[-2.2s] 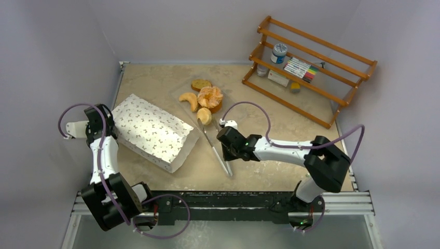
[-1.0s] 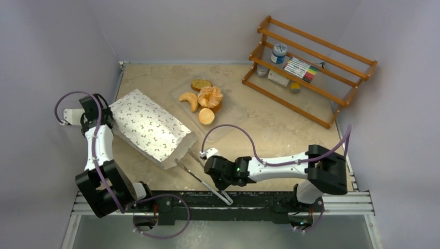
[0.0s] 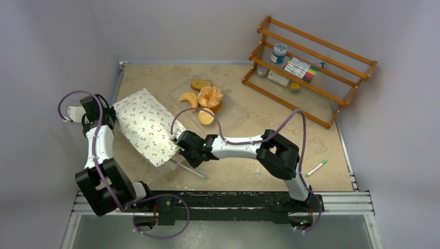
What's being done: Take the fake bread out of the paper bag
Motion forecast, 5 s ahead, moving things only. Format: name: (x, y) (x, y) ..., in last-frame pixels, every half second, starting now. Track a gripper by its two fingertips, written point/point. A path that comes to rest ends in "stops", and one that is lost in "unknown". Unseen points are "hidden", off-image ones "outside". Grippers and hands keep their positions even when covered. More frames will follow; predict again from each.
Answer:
patterned paper bag: (148, 128) (148, 129) (150, 130) (152, 131) (154, 131) (155, 132) (155, 133) stops
metal tongs: (181, 155) (179, 152) (182, 152) (182, 155) (181, 157) (179, 156) (177, 154) (173, 151) (175, 150) stops
robot's left gripper: (112, 113)/(112, 113) (112, 114)/(112, 113) (114, 114)/(114, 114) (114, 114)/(114, 114) (115, 114)/(115, 114) (115, 114)/(115, 114) (116, 114)/(116, 114) (117, 115)/(117, 115) stops
robot's right gripper: (192, 164)/(192, 164) (187, 159)/(190, 156) (195, 161)/(200, 157) (191, 171)/(197, 164) (188, 172)/(196, 162) (188, 176)/(194, 168) (184, 173)/(189, 167) (181, 170)/(186, 164) (179, 167)/(183, 161) (187, 167)/(191, 162) (181, 169)/(187, 162)

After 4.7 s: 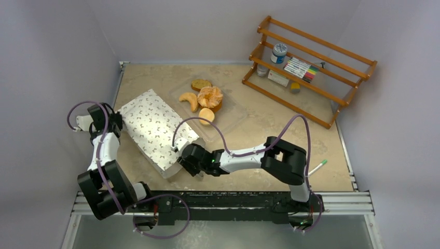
patterned paper bag: (159, 133) (158, 133) (159, 134) (162, 132) (159, 130) (158, 127) (157, 124) (154, 122) (153, 119) (153, 121) (154, 123)
metal tongs: (179, 151) (176, 153) (180, 155) (195, 162) (213, 168) (217, 166) (196, 141) (214, 151) (226, 151) (232, 141) (237, 130)
striped croissant: hidden hidden hidden hidden (186, 145) (193, 144) hidden (193, 132) (202, 126) (215, 114) (227, 103)
robot's left gripper: (120, 117)/(120, 117) (120, 116)/(120, 115) (122, 118)/(122, 117) (122, 118)/(122, 117) (118, 118)/(118, 118) (116, 116)/(116, 115) (116, 115)/(116, 115) (115, 115)/(115, 115) (111, 116)/(111, 115) (106, 118)/(106, 118) (108, 122)/(108, 121)
robot's right gripper: (187, 169)/(190, 164) (179, 169)/(185, 162) (185, 167)/(187, 165) (201, 171)/(203, 168) (217, 176)/(220, 173) (223, 175)/(226, 172) (197, 151)/(201, 148) (217, 161)/(221, 158) (229, 159)/(233, 156) (237, 148)/(241, 147) (244, 125)/(248, 125)

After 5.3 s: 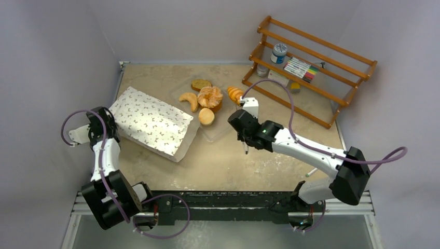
metal tongs: (241, 123) (236, 129) (234, 136) (233, 143) (232, 150) (231, 158) (216, 158) (197, 159) (191, 164) stops
striped croissant: (236, 95) (230, 102) (228, 105) stops
robot's right gripper: (241, 131)/(245, 131) (234, 138)/(238, 137) (229, 141)/(238, 140) (233, 143)/(241, 143) (233, 151)/(241, 150) (229, 164)/(236, 162) (217, 168)/(223, 164) (200, 169)/(206, 164) (194, 175)/(201, 169) stops

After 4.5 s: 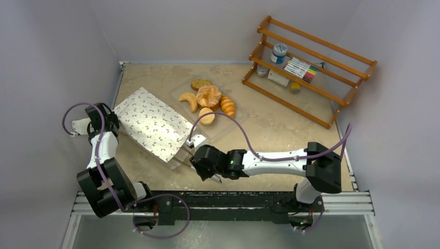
metal tongs: (193, 162) (192, 162) (189, 157) (189, 156) (189, 156) (198, 158) (208, 160) (203, 158) (198, 158) (197, 160) (199, 167)
robot's right gripper: (197, 172)/(204, 166) (196, 173)/(203, 166) (193, 166)/(200, 159) (189, 164)/(196, 158) (192, 164)/(199, 158) (204, 164)/(210, 159) (210, 164)/(214, 160) (207, 157)/(212, 153) (202, 162)/(206, 159) (199, 167)/(205, 162) (196, 168)/(203, 161)

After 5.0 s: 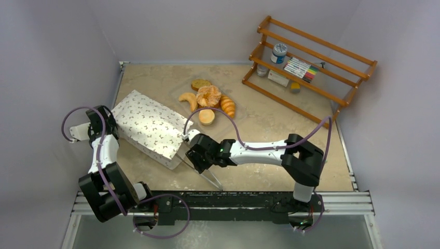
metal tongs: (199, 167) (199, 167) (199, 167) (197, 166) (197, 166) (198, 167) (192, 165) (189, 160) (190, 158) (197, 161) (207, 164)
robot's right gripper: (195, 168)/(203, 161) (196, 171)/(208, 161) (196, 173)/(206, 163) (194, 173)/(201, 166) (194, 172)/(200, 165) (195, 174)/(201, 166) (190, 173)/(195, 164) (186, 166)/(192, 158) (184, 162)/(190, 154) (188, 158)/(188, 158) (204, 166)/(205, 165)

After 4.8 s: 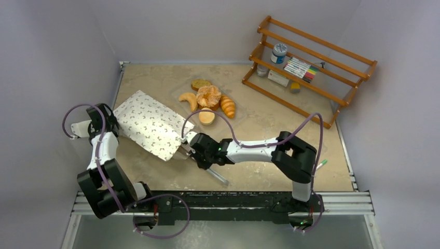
patterned paper bag: (153, 126) (153, 124) (153, 120) (150, 114) (148, 116) (149, 125) (150, 130) (151, 131) (150, 131) (146, 131) (141, 132)
metal tongs: (203, 164) (215, 166) (225, 166) (231, 161) (222, 145) (211, 120) (209, 117) (209, 121) (211, 122) (215, 121) (212, 139)
long orange bread: hidden hidden (193, 131) (203, 122) (197, 103) (192, 80) (192, 83) (193, 88) stops
robot's left gripper: (112, 121)/(112, 121) (110, 120)/(110, 120) (108, 120)/(108, 120) (103, 119)/(103, 118) (102, 121)/(102, 120) (103, 131)/(103, 131) (104, 140)/(104, 139) (103, 139)/(103, 139) (102, 138)/(102, 138) (97, 133)/(97, 133) (85, 133)/(85, 133)
robot's right gripper: (200, 164)/(201, 164) (213, 168)/(215, 166) (223, 168)/(225, 166) (226, 161)/(228, 159) (218, 145)/(221, 143) (208, 116)/(211, 114) (204, 117)/(207, 116) (204, 124)/(210, 120) (206, 126)/(213, 122) (209, 118)/(214, 115) (206, 138)/(209, 135)

